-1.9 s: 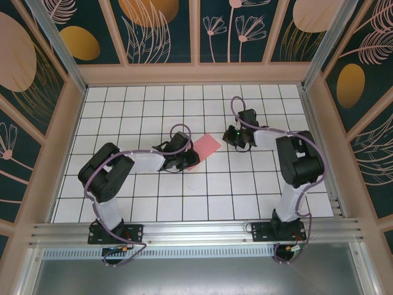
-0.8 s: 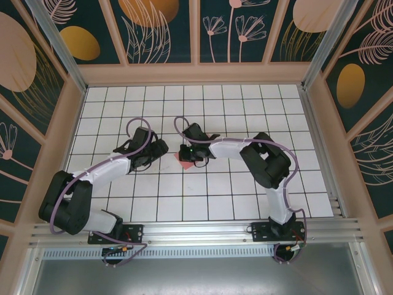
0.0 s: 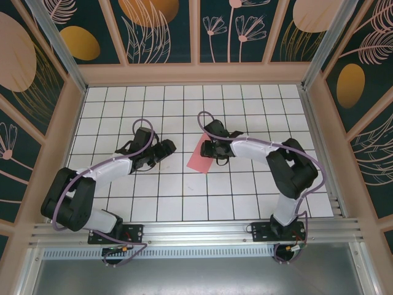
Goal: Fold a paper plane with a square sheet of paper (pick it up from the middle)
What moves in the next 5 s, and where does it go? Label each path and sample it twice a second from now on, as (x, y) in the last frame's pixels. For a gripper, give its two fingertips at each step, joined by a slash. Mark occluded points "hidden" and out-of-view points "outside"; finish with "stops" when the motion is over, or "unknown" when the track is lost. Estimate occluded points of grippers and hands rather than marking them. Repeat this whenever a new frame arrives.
robot's left gripper: (161, 156)/(173, 148) (176, 162)/(187, 156) (186, 161)/(197, 155) (188, 163)/(199, 158) (191, 164)/(201, 159) (187, 162)/(197, 158) (188, 163)/(198, 159) (193, 162)/(201, 159) (200, 157)/(207, 153) stops

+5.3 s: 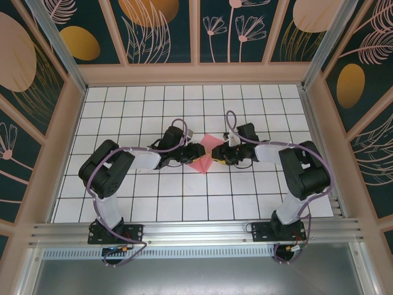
robot's left gripper: (202, 156)/(206, 153) (203, 156)/(206, 154) (203, 156)/(206, 154) (205, 158)/(208, 156) (204, 160)/(207, 159) stops

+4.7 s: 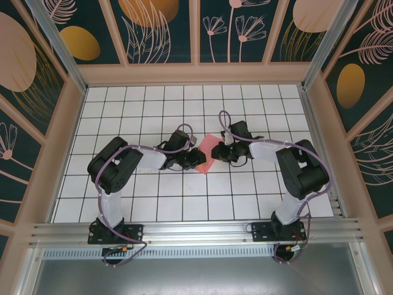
robot's left gripper: (204, 162)/(207, 161) (204, 162)/(206, 161) (204, 162)/(206, 162) (204, 161)/(206, 160) (203, 155)/(206, 154) (201, 155)/(204, 154) (201, 151)/(204, 150) (201, 152)/(204, 151) (195, 147)/(198, 146) (204, 145)/(206, 144) (203, 154)/(204, 154)

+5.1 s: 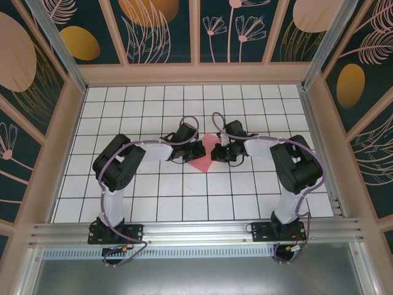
robot's right gripper: (212, 158)/(213, 158) (205, 163)/(206, 163) (203, 167)/(204, 167) (204, 168)/(205, 168) (205, 170)/(205, 170) (210, 166)/(210, 166) (204, 166)/(204, 166) (205, 168)/(206, 168) (208, 172)/(208, 172) (209, 171)/(209, 171) (205, 168)/(205, 168)

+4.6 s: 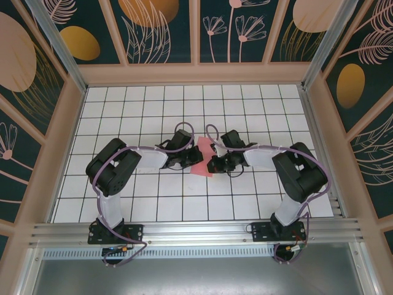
folded pink paper: (206, 157) (206, 157) (206, 157) (206, 157) (206, 157) (206, 157) (206, 157) (206, 157) (205, 155) (201, 147) (195, 138)
robot's left gripper: (201, 159)/(201, 159) (201, 159)/(201, 159) (201, 159)/(201, 159) (201, 159)/(202, 158) (200, 158)/(202, 158) (189, 148)/(191, 148) (188, 147)/(194, 144) (196, 156)/(201, 153) (197, 158)/(203, 154) (201, 159)/(206, 155) (205, 154)/(205, 154)
robot's right gripper: (208, 170)/(208, 170) (206, 169)/(206, 169) (212, 177)/(213, 177) (209, 169)/(209, 169) (209, 172)/(210, 172) (209, 172)/(209, 172) (209, 151)/(215, 153) (212, 157)/(216, 158) (215, 155)/(216, 156) (216, 157)/(217, 157) (217, 150)/(223, 153)

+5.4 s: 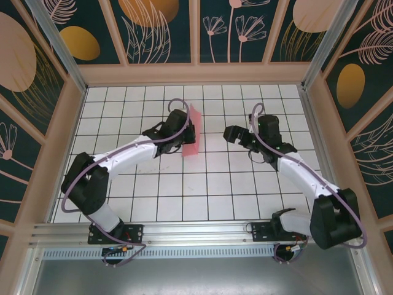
folded pink paper: (191, 131) (190, 135) (190, 139) (189, 143) (190, 144) (190, 145) (187, 150) (184, 154) (183, 155) (184, 155) (192, 157)
robot's left gripper: (192, 134)/(192, 133) (180, 140)/(181, 140) (188, 148)/(194, 150) (195, 136)/(213, 138) (169, 147)/(183, 142) (183, 141)/(188, 140) (179, 149)/(183, 147) (175, 155)/(179, 153) (175, 155)/(179, 153) (177, 156)/(181, 153) (183, 156)/(187, 154)
robot's right gripper: (226, 132)/(242, 137) (242, 134)/(259, 142) (250, 134)/(266, 145) (239, 138)/(253, 147) (205, 153)/(214, 159) (201, 153)/(209, 158) (200, 155)/(208, 159) (193, 165)/(199, 169) (188, 166)/(194, 169) (192, 168)/(192, 169) (202, 171)/(202, 171)

